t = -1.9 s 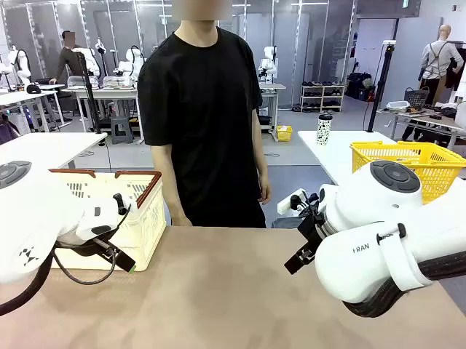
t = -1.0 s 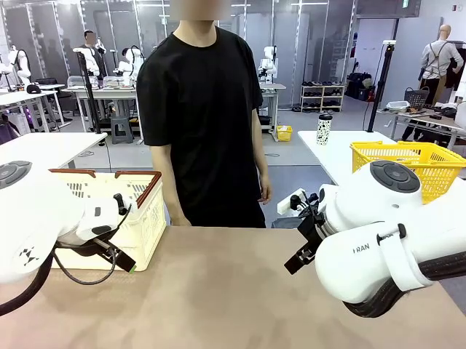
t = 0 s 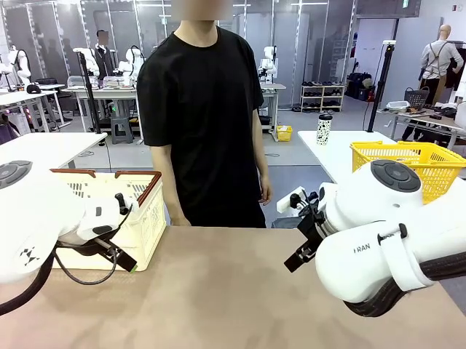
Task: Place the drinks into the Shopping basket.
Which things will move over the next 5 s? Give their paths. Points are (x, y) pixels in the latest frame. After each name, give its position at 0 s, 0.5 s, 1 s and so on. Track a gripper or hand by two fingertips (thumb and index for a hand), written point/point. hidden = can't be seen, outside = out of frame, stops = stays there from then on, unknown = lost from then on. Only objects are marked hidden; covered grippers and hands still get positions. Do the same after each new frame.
green soda can: hidden hidden hidden hidden hidden hidden hidden (384, 132) (325, 147) (265, 207) (247, 242)
hand on the left: (191, 230)/(184, 240) (191, 230)/(184, 240) (194, 230)/(186, 240) (257, 199)/(252, 208) (319, 168)/(317, 175) (382, 137)/(383, 143) (387, 149)/(390, 156) (390, 134)/(395, 140) (327, 136)/(331, 152) (261, 191)/(265, 208) (247, 214)/(245, 228)
hand on the right: (260, 200)/(264, 204) (260, 200)/(264, 204) (259, 200)/(263, 204) outside outside outside outside outside (306, 201)/(308, 206) (296, 201)/(299, 205) outside
robot's left gripper: (133, 268)/(109, 252) (161, 250)/(140, 228) (172, 252)/(149, 228) (164, 245)/(140, 224) (127, 230)/(96, 221) (103, 246)/(70, 241) (98, 249)/(65, 246) stops
robot's right gripper: (315, 249)/(290, 267) (295, 212)/(273, 239) (278, 214)/(260, 246) (297, 209)/(277, 239) (348, 215)/(321, 232) (357, 240)/(328, 250) (360, 252)/(330, 259) stops

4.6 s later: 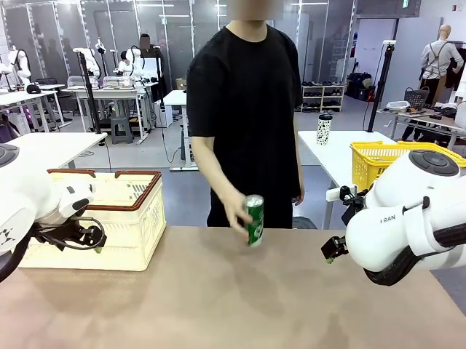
green soda can: (254, 221) (245, 247) (237, 273) stops
hand on the left: (248, 204)/(252, 220) (247, 216)/(243, 230) (246, 229)/(234, 239) (246, 223)/(242, 228) (283, 223)/(280, 229) (275, 225)/(270, 232) (255, 226)/(249, 234) (238, 226)/(231, 235) (237, 225)/(230, 233) (243, 223)/(236, 230) (249, 220)/(243, 227)
hand on the right: (293, 201)/(296, 205) outside outside (309, 194)/(309, 199) (310, 194)/(310, 199) (309, 195)/(312, 199) (304, 194)/(307, 199) (346, 150)/(353, 151) (370, 155)/(383, 156) (371, 143)/(386, 140) (368, 123)/(383, 116)
robot's left gripper: (98, 249)/(65, 246) (98, 249)/(65, 246) (100, 250)/(68, 246) (120, 254)/(92, 240) (137, 264)/(121, 238) (139, 263)/(125, 237) (178, 260)/(169, 230) (207, 250)/(204, 222) (220, 263)/(222, 237) (222, 264)/(224, 240) (225, 266)/(228, 242)

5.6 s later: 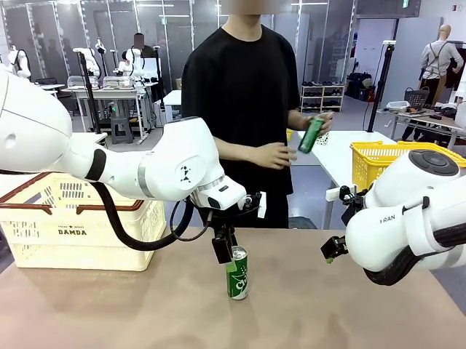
green soda can: (237, 273) (237, 273) (236, 272) (236, 272) (237, 271) (231, 256) (190, 217) (139, 172) (96, 138) (85, 143) (73, 151)
green soda can: (311, 135) (282, 145) (275, 147) (264, 147) (250, 151) (243, 152) (252, 151) (265, 149) (274, 148) (272, 149) (269, 149)
hand on the left: (288, 148)/(296, 152) (279, 146)/(288, 150) (271, 148)/(280, 153) (259, 148)/(268, 154) (245, 151)/(254, 157) (238, 151)/(247, 159) (247, 150)/(257, 158) (260, 149)/(270, 157) (270, 148)/(280, 156) (267, 148)/(276, 155) (263, 147)/(272, 155)
hand on the right: (308, 121)/(323, 121) (281, 129)/(296, 132) (273, 132)/(289, 136) (261, 134)/(274, 142) (250, 137)/(260, 146) (243, 138)/(252, 147) (252, 137)/(262, 146) (265, 135)/(274, 145) (274, 134)/(284, 143) (272, 134)/(281, 142) (270, 134)/(277, 142)
robot's left gripper: (233, 267)/(235, 243) (233, 270)/(235, 248) (236, 273)/(237, 251) (239, 272)/(240, 257) (240, 269)/(240, 262) (236, 263)/(236, 248) (213, 216)/(211, 201) (161, 153)/(154, 139) (95, 139)/(80, 127) (86, 146)/(69, 135) (87, 148)/(70, 137)

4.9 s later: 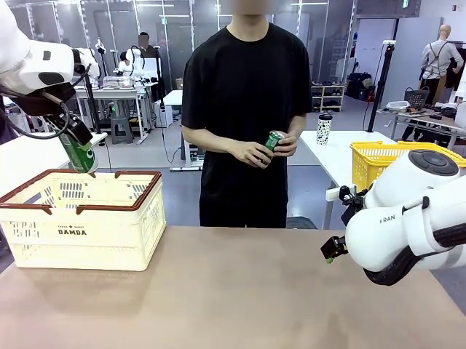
green soda can: (76, 148) (57, 165) (51, 178) (56, 187) (60, 196) (61, 203) (64, 207) (66, 211) (65, 218) (65, 222) (66, 225)
green soda can: (270, 149) (263, 149) (260, 149) (258, 149) (256, 150) (252, 150) (247, 150) (248, 152) (250, 152) stops
hand on the left: (264, 148)/(274, 155) (256, 147)/(265, 154) (252, 146)/(261, 154) (251, 147)/(260, 155) (249, 147)/(258, 155) (245, 147)/(254, 155) (241, 148)/(249, 155) (242, 149)/(250, 157) (244, 149)/(253, 157) stops
hand on the right: (271, 134)/(279, 142) (266, 134)/(272, 143) (263, 134)/(267, 144) (261, 134)/(265, 144) (260, 134)/(263, 144) (255, 134)/(258, 144) (250, 134)/(254, 144) (250, 135)/(254, 144) (253, 135)/(257, 145) stops
robot's left gripper: (87, 146)/(71, 135) (66, 166)/(50, 158) (61, 173)/(45, 169) (64, 180)/(48, 177) (69, 191)/(54, 189) (69, 202)/(54, 200) (80, 195)/(64, 193) (76, 202)/(61, 200) (75, 215)/(60, 213) (75, 216)/(60, 214) (77, 220)/(62, 218)

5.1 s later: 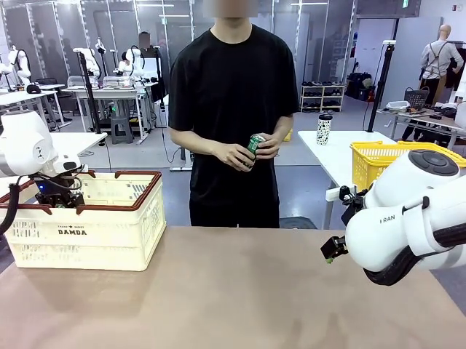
green soda can: (252, 153) (253, 152) (253, 151) (251, 152) (251, 152) (253, 152) (255, 152) (260, 154) (287, 184) (330, 241) (350, 275)
hand on the left: (246, 150)/(255, 158) (247, 149)/(256, 157) (247, 149)/(256, 156) (245, 149)/(254, 157) (245, 149)/(254, 157) (248, 149)/(257, 156) (249, 148)/(258, 154) (254, 150)/(262, 156) (285, 176)/(290, 190) (328, 225)/(331, 242) (345, 262)/(348, 284)
hand on the right: (255, 136)/(258, 145) (256, 135)/(259, 145) (256, 135)/(259, 145) (254, 135)/(258, 145) (254, 135)/(258, 145) (256, 135)/(261, 145) (258, 135)/(263, 146) (263, 135)/(272, 152) (286, 172)/(293, 181) outside outside
robot's left gripper: (77, 220)/(62, 218) (78, 220)/(61, 218) (78, 220)/(57, 216) (77, 217)/(54, 213) (77, 216)/(54, 212) (77, 216)/(54, 212) (77, 216)/(54, 212) (77, 206)/(54, 200) (70, 189)/(48, 180) (54, 188)/(48, 171) (15, 221)/(33, 202)

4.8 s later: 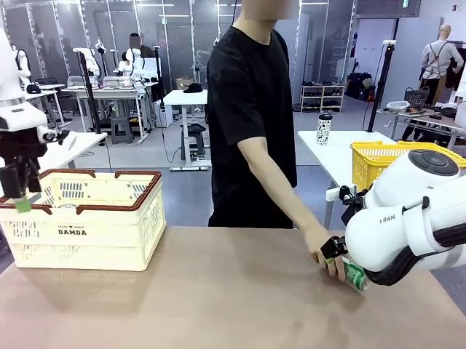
green soda can: (347, 271) (356, 281) stops
blue drink can: hidden hidden hidden hidden hidden hidden hidden (349, 127) (284, 145) (258, 150) (239, 154)
hand on the left: (341, 258)/(343, 279) (350, 269)/(355, 292) (301, 209)/(300, 219) (248, 217)/(245, 223) (248, 219)/(243, 225) (231, 217)/(228, 222) (221, 217)/(218, 225) (250, 198)/(252, 205) (271, 146)/(279, 150) (251, 148)/(259, 154) (234, 151)/(242, 158)
hand on the right: outside outside outside (311, 192)/(312, 198) (370, 140)/(380, 141) (390, 157)/(399, 159) (390, 140)/(406, 133) (346, 114)/(363, 109) (280, 131)/(296, 133) (257, 136)/(270, 141) (252, 136)/(251, 156)
robot's left gripper: (25, 211)/(38, 193) (12, 225)/(32, 206) stops
robot's right gripper: (359, 252)/(329, 259) (359, 252)/(329, 259) (359, 252)/(329, 259) (361, 252)/(330, 260) (383, 250)/(357, 265) (381, 249)/(359, 266) (375, 261)/(355, 277) (366, 270)/(351, 288) (365, 274)/(350, 291) (362, 278)/(352, 289) (358, 281)/(355, 285)

